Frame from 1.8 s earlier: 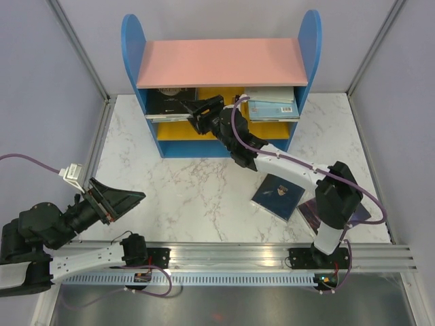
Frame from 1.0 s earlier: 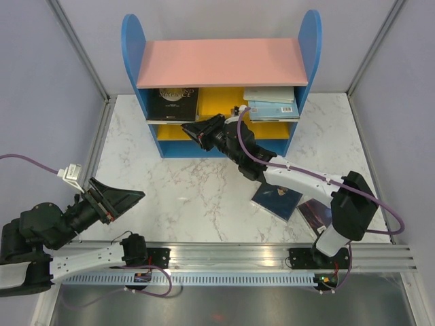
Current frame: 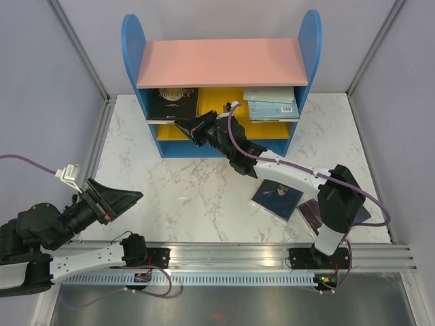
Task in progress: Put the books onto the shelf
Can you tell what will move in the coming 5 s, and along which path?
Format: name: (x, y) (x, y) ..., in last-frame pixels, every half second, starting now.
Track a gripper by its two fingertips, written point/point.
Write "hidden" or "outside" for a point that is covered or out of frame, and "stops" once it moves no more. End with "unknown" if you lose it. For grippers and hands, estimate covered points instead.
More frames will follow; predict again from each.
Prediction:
navy book with crest: (282, 190) (282, 190) (282, 190) (282, 190) (282, 189) (282, 189) (282, 189) (280, 190) (268, 197) (256, 204) (246, 207)
robot's left gripper: (136, 199)/(141, 193) (130, 201)/(134, 194) (134, 200)/(142, 194) (162, 201)/(177, 196) (175, 209)/(192, 206) (178, 216)/(196, 213) (181, 216)/(199, 213) (180, 216)/(198, 213) (185, 221)/(206, 218) (194, 235)/(215, 233) (200, 231)/(218, 226)
robot's right gripper: (177, 121)/(178, 122) (173, 117)/(173, 117) (177, 146)/(183, 148) (275, 154)/(286, 166) (307, 155)/(320, 170) (303, 173)/(316, 186) (300, 171)/(312, 184) (300, 167)/(312, 180) (276, 172)/(290, 182) (258, 194)/(275, 203) (259, 205)/(274, 213)

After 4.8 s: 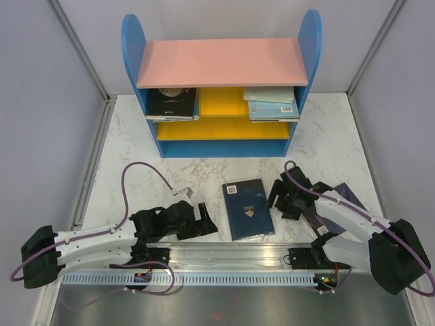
navy book with crest: (248, 209) (243, 204) (239, 200) (236, 198) (219, 198) (216, 188) (213, 183) (211, 178) (207, 173) (198, 162) (192, 141)
robot's left gripper: (197, 233)/(216, 228) (217, 223)/(234, 217) (234, 221)/(246, 213) (231, 215)/(234, 214) (214, 215)/(217, 213) (211, 206)/(214, 204) (206, 201)/(208, 199) (204, 197)/(205, 195) (204, 193)/(205, 191) (174, 195)/(176, 186) (148, 203)/(148, 195)
robot's right gripper: (264, 208)/(281, 216) (249, 201)/(261, 209) (241, 202)/(250, 209) (243, 207)/(252, 214) (247, 212)/(258, 225) (229, 210)/(237, 222) (220, 206)/(227, 217) (217, 199)/(219, 205) (221, 194)/(221, 197) (211, 181)/(212, 183) (199, 163)/(201, 166)

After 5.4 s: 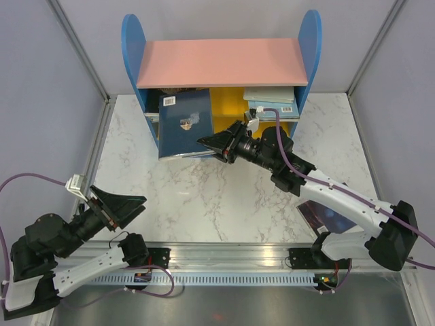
navy book with crest: (186, 124) (177, 105) (167, 95) (172, 100) (173, 102) (174, 106) (170, 100) (168, 95) stops
robot's left gripper: (144, 205)/(145, 197) (136, 206)/(136, 198) (132, 207)/(131, 199) (132, 208)/(131, 200) (133, 208)/(133, 200) (135, 209)/(136, 201) (136, 208)/(138, 200) (133, 208)/(134, 200) stops
robot's right gripper: (198, 140)/(199, 143) (188, 117)/(189, 121) (176, 104)/(177, 108) (183, 108)/(186, 118) (186, 113)/(188, 121) (187, 119)/(189, 127) (185, 121)/(186, 123) (181, 106)/(182, 112) (186, 109)/(188, 119) (186, 114)/(187, 121) (183, 113)/(183, 113)

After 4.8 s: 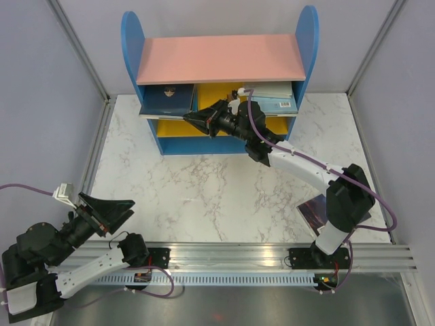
robot's left gripper: (132, 210)/(133, 201) (131, 211)/(132, 202) (129, 213)/(130, 204) (128, 212)/(129, 202) (128, 211)/(130, 202) (126, 210)/(127, 200) (124, 209)/(126, 199) (128, 205)/(132, 195) (143, 203)/(152, 195) (159, 211)/(171, 205) (161, 216)/(171, 210)
robot's right gripper: (185, 116)/(185, 116) (181, 110)/(181, 111) (179, 101)/(180, 109) (175, 119)/(176, 126) (175, 119)/(176, 126) (175, 108)/(176, 115) (173, 103)/(174, 109) (207, 132)/(211, 136) (295, 155)/(298, 160) (358, 168)/(360, 172) (365, 193)/(368, 198)

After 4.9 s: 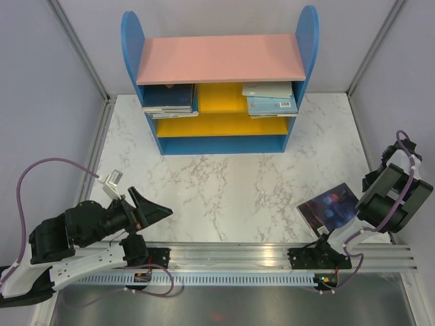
purple galaxy book: (334, 211) (332, 213) (245, 221) (228, 225) (228, 225) (220, 227) (212, 233) (209, 232) (213, 211) (213, 197) (213, 186)
robot's left gripper: (161, 216)/(171, 210) (165, 217)/(179, 211) (166, 217)/(179, 210) (176, 223)/(193, 216) (186, 209)/(205, 202) (199, 221)/(216, 215) (204, 227)/(214, 221) (205, 225)/(207, 224) (207, 202)/(208, 200) (204, 190)/(204, 188) (206, 179)/(206, 177)
robot's right gripper: (365, 194)/(368, 198) (355, 200)/(358, 205) (261, 191)/(265, 197) (262, 182)/(273, 194) (247, 220)/(263, 233) (234, 216)/(246, 229) (221, 218)/(231, 230) (233, 217)/(244, 228) (226, 212)/(238, 222) (221, 200)/(227, 211) (228, 202)/(229, 206)

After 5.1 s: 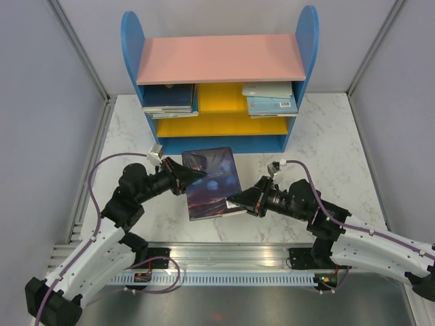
purple galaxy book: (213, 183) (207, 163) (204, 132) (197, 118) (183, 100) (168, 88) (169, 88) (169, 88) (168, 87) (167, 82) (165, 78)
blue, pink and yellow bookshelf: (221, 88) (221, 88) (221, 88) (221, 88) (221, 85) (220, 80) stops
robot's left gripper: (205, 176)/(206, 174) (192, 169)/(201, 158) (169, 180)/(179, 173) (161, 189)/(171, 182) (160, 190)/(170, 182) (160, 191)/(169, 183) (163, 188)/(174, 180) (163, 191)/(174, 183) stops
robot's right gripper: (227, 201)/(228, 202) (222, 180)/(223, 181) (221, 146)/(221, 148) (212, 131)/(213, 134) (194, 108)/(195, 111) (180, 91)/(183, 102) (190, 92)/(192, 107) (193, 104)/(194, 111) (191, 107)/(192, 110) (190, 94)/(190, 96) (187, 90)/(187, 92)

